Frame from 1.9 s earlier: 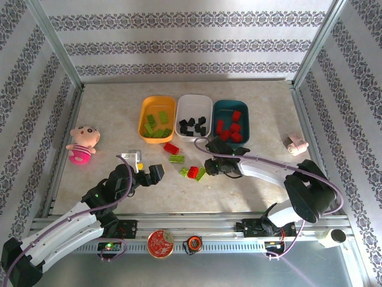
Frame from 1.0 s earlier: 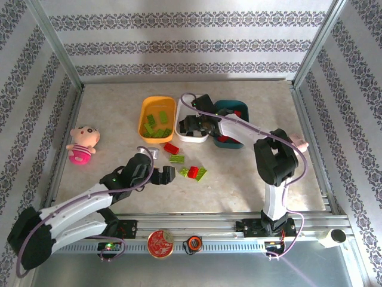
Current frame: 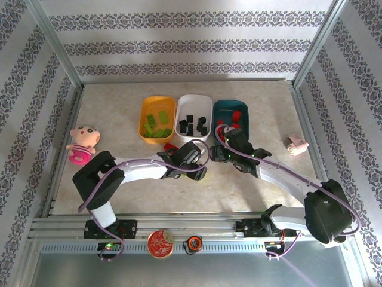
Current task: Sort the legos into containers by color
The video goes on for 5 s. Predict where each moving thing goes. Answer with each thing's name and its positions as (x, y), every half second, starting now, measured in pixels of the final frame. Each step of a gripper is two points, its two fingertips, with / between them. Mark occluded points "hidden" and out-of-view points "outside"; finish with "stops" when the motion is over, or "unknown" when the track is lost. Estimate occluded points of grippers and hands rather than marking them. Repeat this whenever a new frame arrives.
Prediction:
robot's left gripper: (192, 165)/(203, 171) (191, 167)/(200, 172) (192, 168)/(199, 172) (202, 153)/(208, 156) (222, 122)/(228, 124) (207, 122)/(221, 125) (164, 150)/(182, 154) (151, 158)/(169, 160) (147, 158)/(165, 160) stops
robot's right gripper: (212, 151)/(226, 151) (214, 151)/(227, 150) (218, 148)/(232, 148) (229, 147)/(242, 148) (230, 150)/(244, 152) (220, 158)/(233, 158) (198, 171)/(213, 169) (196, 171)/(210, 170) (198, 172)/(211, 170) (196, 174)/(209, 171) (203, 176)/(214, 173)

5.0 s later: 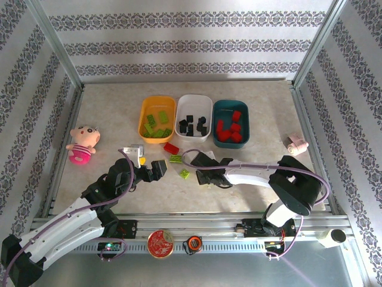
small green lego brick: (184, 173) (184, 173) (184, 173) (184, 173) hidden hidden hidden hidden (168, 123) stops
robot's left gripper: (146, 159)/(164, 161) (141, 161)/(161, 163) (140, 161)/(159, 163) (147, 167)/(165, 170) (175, 171)/(190, 177) (180, 170)/(187, 173) (170, 143)/(176, 144) (158, 125)/(171, 123) (147, 134)/(161, 132) (138, 155)/(151, 152) (137, 157)/(151, 153)
robot's right gripper: (203, 176)/(214, 173) (199, 169)/(205, 167) (163, 128)/(169, 127) (165, 120)/(177, 119) (196, 148)/(209, 146) (203, 149)/(217, 147) (204, 150)/(219, 149) (202, 155)/(217, 153) (178, 163)/(191, 156) (171, 162)/(182, 154) (174, 163)/(181, 157)

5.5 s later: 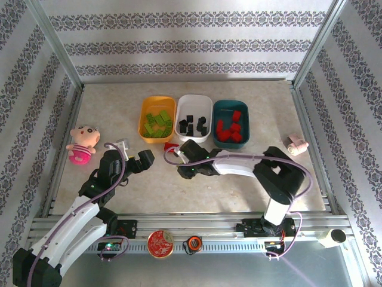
red lego brick: (171, 147) (171, 147) (171, 147) (171, 147) (171, 147) hidden (207, 139) (228, 124) stops
robot's left gripper: (135, 157)/(152, 153) (134, 159)/(151, 155) (137, 162)/(154, 157) (154, 158)/(173, 158) (163, 150)/(181, 154) (168, 149)/(179, 151) (204, 137)/(215, 141) (223, 121)/(234, 123) (209, 122)/(227, 125) (170, 138)/(188, 143) (128, 144)/(150, 145)
robot's right gripper: (182, 171)/(186, 168) (163, 136)/(168, 133) (153, 118)/(164, 116) (172, 128)/(186, 124) (194, 133)/(208, 130) (200, 134)/(215, 131) (221, 140)/(238, 140) (230, 143)/(247, 144) (227, 144)/(247, 145) (222, 145)/(242, 146) (219, 146)/(239, 147)

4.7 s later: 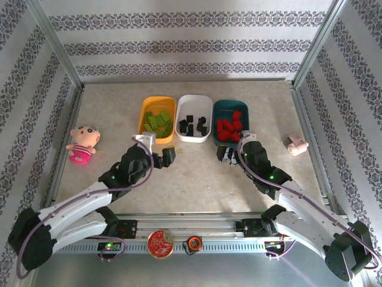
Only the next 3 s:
robot's left gripper: (153, 143)/(173, 147) (114, 140)/(136, 138) (111, 142)/(131, 141) (114, 137)/(134, 137) (111, 135)/(131, 134) stops
robot's right gripper: (221, 147)/(241, 147) (218, 148)/(238, 148) (221, 147)/(240, 148) (223, 145)/(243, 146) (243, 135)/(266, 136) (248, 134)/(269, 135) (250, 129)/(270, 130)

